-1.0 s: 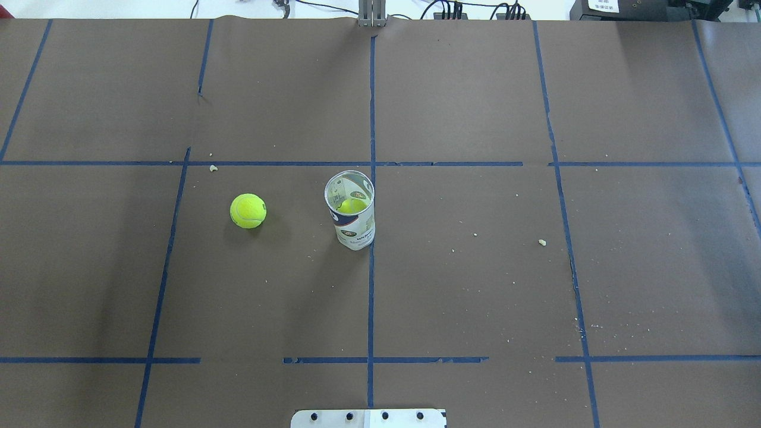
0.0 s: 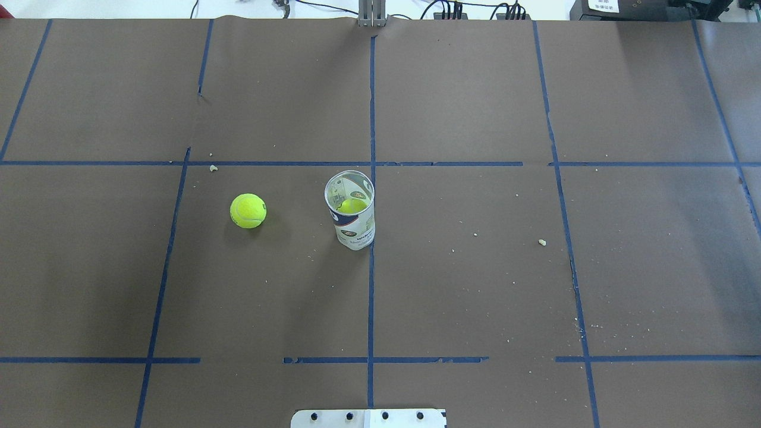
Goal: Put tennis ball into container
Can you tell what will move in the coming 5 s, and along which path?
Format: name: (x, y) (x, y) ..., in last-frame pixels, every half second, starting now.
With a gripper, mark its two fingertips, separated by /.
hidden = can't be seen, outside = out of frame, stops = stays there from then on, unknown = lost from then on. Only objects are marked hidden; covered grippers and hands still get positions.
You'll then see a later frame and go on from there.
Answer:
yellow tennis ball: (247, 210) (247, 210) (247, 210) (247, 210) (247, 210) (247, 210) (247, 210) (245, 209) (241, 206) (199, 147) (243, 139)
robot's left gripper: outside (31, 151)/(83, 148) (141, 166)/(190, 163) (196, 191)/(242, 186) (217, 206)/(261, 201) (227, 207)/(268, 202) (231, 207)/(269, 203) (233, 210)/(265, 206) (217, 193)/(248, 191) (173, 142)/(213, 138) (267, 154)/(309, 140)

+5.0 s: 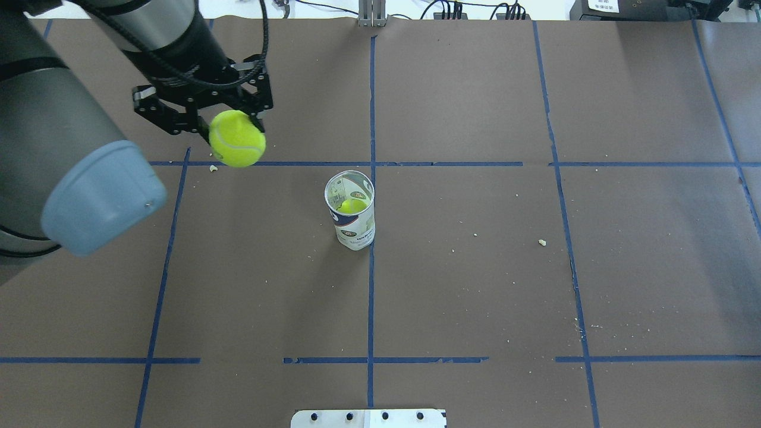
yellow tennis ball: (237, 138) (305, 149) (350, 162) (350, 177) (350, 191) stops
robot's left gripper: (254, 150)/(295, 137) (325, 161)/(363, 146) (329, 166)/(364, 152) (328, 175)/(363, 161) (319, 182)/(368, 163) (312, 176)/(370, 155) (227, 98)/(287, 97) (109, 74)/(160, 88) outside/(5, 127) outside outside

